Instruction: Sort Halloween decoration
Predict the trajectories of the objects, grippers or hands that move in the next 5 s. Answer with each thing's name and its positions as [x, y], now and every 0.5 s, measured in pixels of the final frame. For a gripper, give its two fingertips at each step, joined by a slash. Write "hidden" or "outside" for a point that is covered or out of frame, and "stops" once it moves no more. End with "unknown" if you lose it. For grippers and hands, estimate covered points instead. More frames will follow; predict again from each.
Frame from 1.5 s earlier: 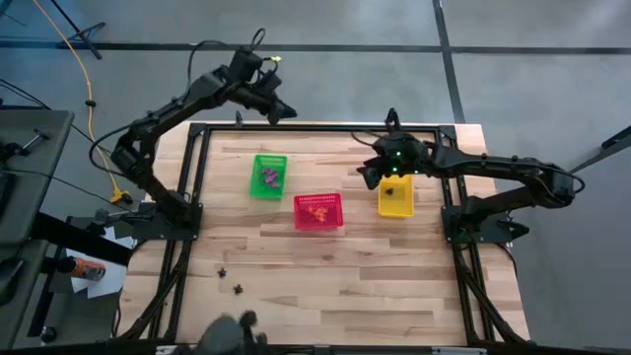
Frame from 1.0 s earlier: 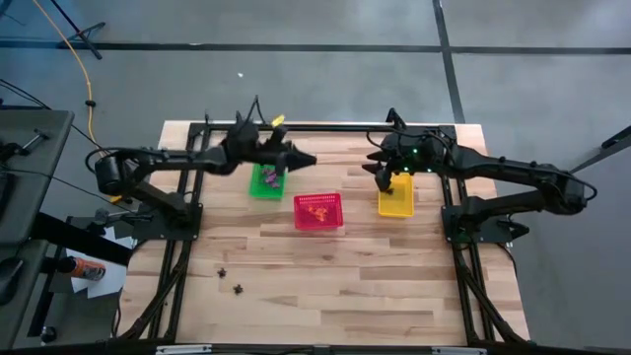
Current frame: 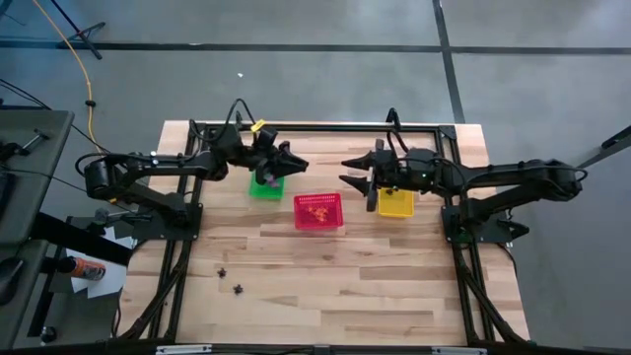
black toy spider: [306, 168] [340, 176] [374, 185] [393, 193] [388, 200] [385, 205] stops
robot's left gripper: [309, 165]/[306, 168] [329, 169]/[329, 176] [378, 187]/[378, 194] [402, 189]/[401, 196] [395, 190]/[395, 198] [393, 188]/[394, 202] [352, 160]/[354, 173] [315, 162]/[320, 174] [290, 178]/[294, 192] stops
robot's right gripper: [339, 175]/[341, 163] [375, 136]/[381, 125] [385, 135]/[391, 125] [388, 130]/[395, 121] [388, 130]/[395, 122] [388, 131]/[395, 123] [388, 132]/[394, 123] [387, 135]/[394, 126] [381, 139]/[387, 130] [370, 150]/[375, 140] [352, 185]/[351, 173]

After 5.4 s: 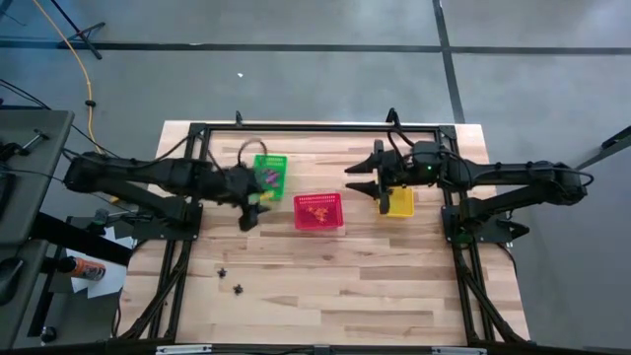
black toy spider: [222, 273] hidden hidden hidden hidden hidden hidden [256, 236] [296, 173] [305, 162] [332, 172]
robot's left gripper: [267, 193]/[271, 207] [222, 245]/[231, 258] [220, 263]/[230, 275] [214, 263]/[223, 274] [218, 268]/[226, 279] [217, 266]/[223, 275] [217, 267]/[221, 272] [256, 233]/[259, 237] [301, 159]/[302, 165] [307, 159]/[308, 166] [326, 166]/[328, 172]
robot's right gripper: [346, 184]/[345, 172] [346, 177]/[346, 165] [346, 178]/[346, 166] [346, 176]/[346, 164] [346, 172]/[347, 161] [346, 173]/[347, 161] [346, 173]/[347, 161] [345, 171]/[347, 159] [347, 164]/[347, 152] [347, 166]/[347, 154] [350, 162]/[350, 149]

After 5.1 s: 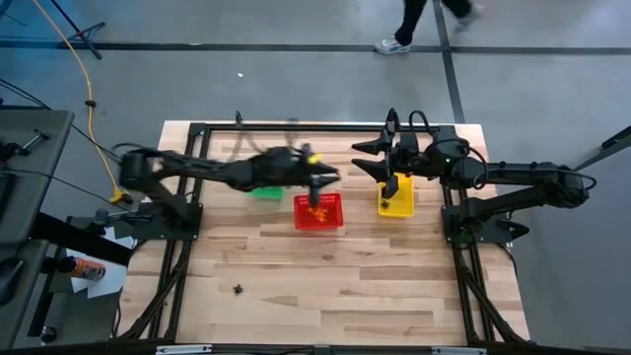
black toy spider: [338, 175] [383, 180] hidden [385, 198] stops
robot's left gripper: [339, 171]/[341, 177] [391, 178]/[392, 183] [395, 179]/[398, 189] [363, 153]/[366, 166] [318, 130]/[325, 141] [280, 160]/[282, 171] [277, 159]/[278, 171] [277, 162]/[279, 171] [244, 234]/[247, 249] [235, 284]/[237, 299] [235, 282]/[240, 296]
robot's right gripper: [352, 159]/[352, 147] [354, 152]/[355, 140] [354, 152]/[355, 140] [359, 149]/[360, 136] [363, 146]/[365, 133] [360, 151]/[363, 138] [360, 151]/[362, 138] [358, 157]/[360, 144] [357, 169]/[359, 157] [359, 173]/[361, 161] [359, 175]/[362, 163]

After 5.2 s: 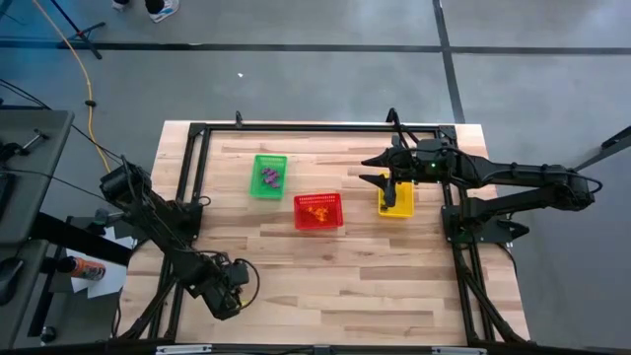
black toy spider: [238, 289] [238, 289] [238, 289] [238, 289] hidden hidden hidden hidden [308, 153] [323, 160] [325, 167]
robot's left gripper: [235, 283]/[238, 297] [236, 281]/[239, 295] [234, 275]/[238, 289] [236, 278]/[239, 291] [235, 276]/[240, 288] [233, 277]/[236, 286] [231, 285]/[234, 293] [257, 236]/[260, 244] [309, 142]/[313, 151] [326, 159]/[329, 169] [327, 162]/[329, 173]
robot's right gripper: [360, 175]/[362, 164] [361, 178]/[363, 166] [361, 179]/[364, 167] [363, 180]/[365, 169] [363, 181]/[365, 169] [363, 181]/[365, 169] [363, 181]/[365, 169] [363, 180]/[365, 169] [357, 160]/[359, 150] [351, 149]/[352, 149] [332, 162]/[332, 162]

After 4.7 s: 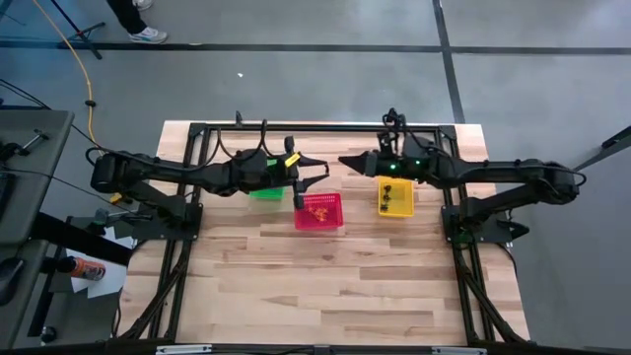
black toy spider: [326, 169] [323, 166] [322, 162] [385, 194] [400, 199] [390, 202] stops
robot's left gripper: [328, 163]/[330, 173] [324, 160]/[326, 171] [322, 157]/[325, 166] [382, 189]/[384, 198] [401, 194]/[403, 203] [394, 181]/[398, 194] [347, 150]/[351, 163] [298, 150]/[304, 161] [269, 144]/[272, 154] [267, 144]/[269, 152] [271, 158]/[269, 167]
robot's right gripper: [340, 157]/[342, 157] [336, 159]/[336, 158] [383, 134]/[384, 130] [390, 133]/[391, 130] [389, 133]/[390, 130] [389, 133]/[390, 130] [389, 132]/[392, 127] [389, 133]/[392, 129] [377, 136]/[382, 133] [371, 138]/[375, 134] [363, 151]/[364, 142]

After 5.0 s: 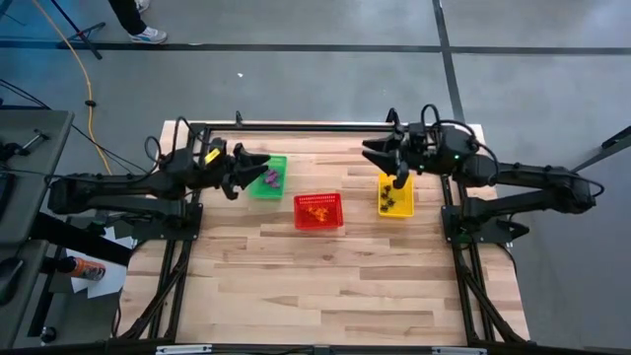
robot's left gripper: [271, 158]/[269, 167] [265, 178]/[259, 190] [244, 171]/[238, 184] [248, 162]/[245, 174] [246, 145]/[247, 154] stops
robot's right gripper: [363, 151]/[364, 142] [350, 153]/[349, 146] [346, 146]/[346, 141] [357, 132]/[363, 133] [387, 117]/[397, 119] [408, 136]/[417, 139] [412, 147]/[421, 151] [412, 146]/[421, 150] [409, 142]/[417, 147] [404, 146]/[412, 151] [384, 148]/[393, 152]

